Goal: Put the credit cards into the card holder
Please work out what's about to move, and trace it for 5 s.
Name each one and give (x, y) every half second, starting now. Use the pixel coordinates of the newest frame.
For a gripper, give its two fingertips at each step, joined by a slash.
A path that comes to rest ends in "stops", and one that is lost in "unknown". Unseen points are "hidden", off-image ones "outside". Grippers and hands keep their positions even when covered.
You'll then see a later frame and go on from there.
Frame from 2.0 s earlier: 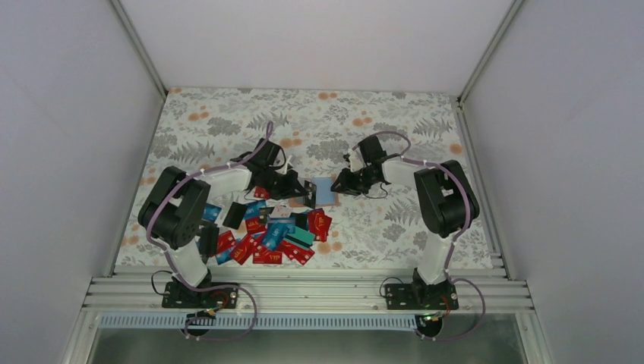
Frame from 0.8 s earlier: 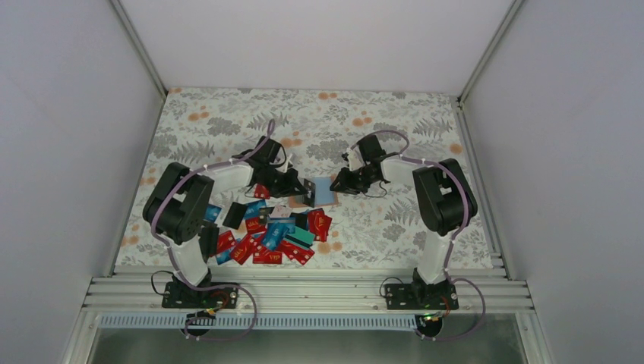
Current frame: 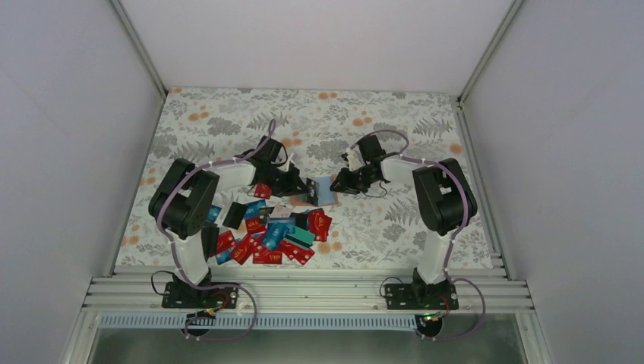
robot's left gripper: (307, 191)/(308, 190) (309, 189)/(309, 189) (308, 190)/(308, 190) (313, 188)/(313, 188) (318, 188)/(319, 188) (320, 189)/(324, 187) (312, 190)/(330, 186) (312, 180)/(319, 180) (313, 186)/(316, 186) stops

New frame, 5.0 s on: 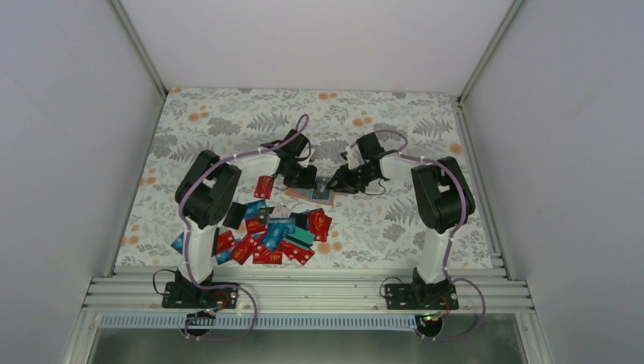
robot's left gripper: (315, 186)/(315, 186) (315, 186)/(316, 186) (316, 186)/(316, 186) (316, 186)/(316, 186) (316, 186)/(316, 186) (316, 186)/(316, 186) (316, 186)/(316, 186) (315, 186)/(316, 186) (310, 184)/(311, 184) (287, 173)/(288, 173) (286, 175)/(287, 175)
robot's right gripper: (328, 187)/(334, 189) (327, 188)/(333, 190) (324, 187)/(330, 189) (327, 189)/(334, 190) (326, 187)/(332, 188) (325, 186)/(332, 187) (323, 186)/(330, 187) (320, 184)/(327, 185) (314, 181)/(321, 182) (304, 178)/(311, 179) (303, 181)/(313, 182)

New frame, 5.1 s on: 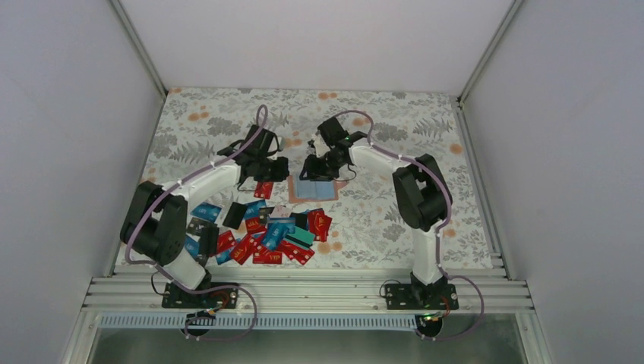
robot's left gripper: (287, 173)/(288, 173) (280, 172)/(282, 172) (259, 185)/(273, 186) (275, 220)/(289, 223) (268, 230)/(286, 234) (255, 232)/(264, 232) (258, 222)/(266, 221) (268, 222)/(271, 222) (270, 225)/(272, 225) (272, 224)/(275, 224) (270, 229)/(272, 229)
robot's right gripper: (301, 178)/(310, 179) (310, 178)/(321, 178) (307, 186)/(318, 186) (313, 233)/(324, 232) (301, 238)/(312, 237) (283, 235)/(294, 236) (274, 242)/(286, 246) (274, 243)/(286, 248) (274, 242)/(286, 247) (270, 239)/(281, 244) (278, 231)/(288, 237)

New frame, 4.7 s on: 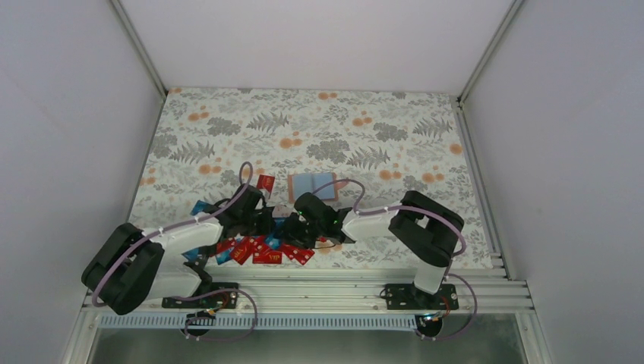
blue credit card: (276, 235) (278, 234) (279, 233) (278, 231) (278, 230) (281, 231) (284, 232) (287, 232) (289, 229) (295, 225) (305, 227)
red credit card: (297, 251) (297, 251) (297, 251) (297, 251) (297, 251) (297, 251) (297, 251) (297, 251) (296, 251) (298, 253) (314, 256)
white credit card: (281, 211) (281, 211) (282, 210) (283, 210) (283, 210) (283, 210) (284, 210) (284, 210) (289, 208) (296, 207) (299, 210)
robot's left gripper: (272, 225)/(274, 225) (271, 230)/(273, 229) (272, 229)/(274, 229) (272, 229)/(274, 229) (272, 228)/(274, 228) (274, 230)/(276, 229) (274, 235)/(276, 235) (278, 232)/(281, 232) (283, 229)/(284, 229) (289, 229)/(290, 229) (306, 241)/(306, 241)
robot's right gripper: (275, 235)/(285, 241) (279, 231)/(288, 236) (279, 232)/(288, 236) (277, 230)/(285, 232) (276, 231)/(283, 234) (267, 219)/(274, 220) (281, 225)/(290, 225) (289, 234)/(299, 234) (289, 235)/(300, 236) (292, 239)/(302, 240) (304, 232)/(315, 233)

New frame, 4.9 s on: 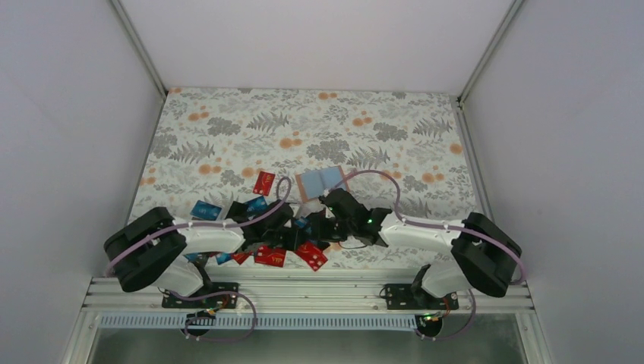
blue credit card: (304, 226) (317, 230) (322, 233) (323, 233) (324, 233) (326, 232) (326, 230) (326, 229) (326, 229) (325, 228) (322, 217)
red credit card: (312, 256) (327, 252) stops
robot's left gripper: (303, 241)/(304, 241) (315, 242)/(315, 242) (312, 242)/(313, 242) (305, 238)/(305, 238) (309, 227)/(309, 227) (309, 230)/(310, 230) (310, 230)/(311, 230) (311, 230)/(311, 230) (311, 230)/(312, 230) (312, 230)/(312, 230) (300, 226)/(303, 227)
robot's right gripper: (302, 231)/(312, 232) (315, 235)/(325, 236) (322, 226)/(335, 226) (334, 230)/(348, 232) (336, 232)/(348, 235) (333, 234)/(344, 238) (333, 233)/(342, 236) (335, 230)/(342, 233) (337, 232)/(342, 233) (337, 229)/(340, 230) (335, 224)/(336, 224)

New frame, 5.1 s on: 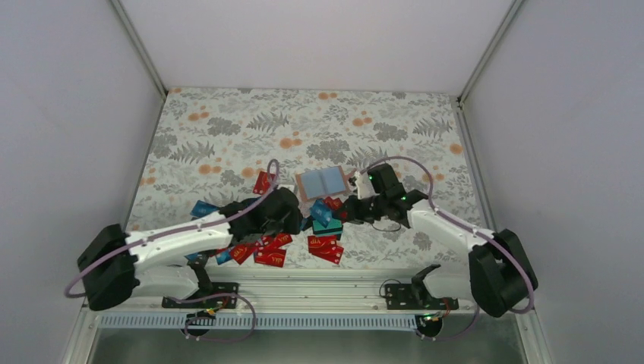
blue credit card: (321, 212) (326, 171) (333, 134) (334, 132) (337, 129) (338, 136) (341, 144) (341, 165) (338, 172) (333, 175) (328, 178)
robot's left gripper: (295, 216)/(301, 217) (286, 180)/(303, 179) (307, 147)/(319, 148) (319, 132)/(325, 134) (328, 127)/(328, 127) (330, 137)/(330, 137) (330, 140)/(334, 140) (301, 161)/(312, 161) (295, 178)/(304, 178) (296, 183)/(302, 183) (296, 186)/(302, 186)
robot's right gripper: (334, 215)/(334, 215) (344, 178)/(345, 179) (349, 145)/(350, 146) (351, 141)/(351, 141) (352, 141)/(353, 142) (347, 141)/(348, 141) (347, 144)/(347, 144) (349, 166)/(349, 166) (340, 177)/(340, 178) (334, 176)/(335, 176) (332, 179)/(333, 180)

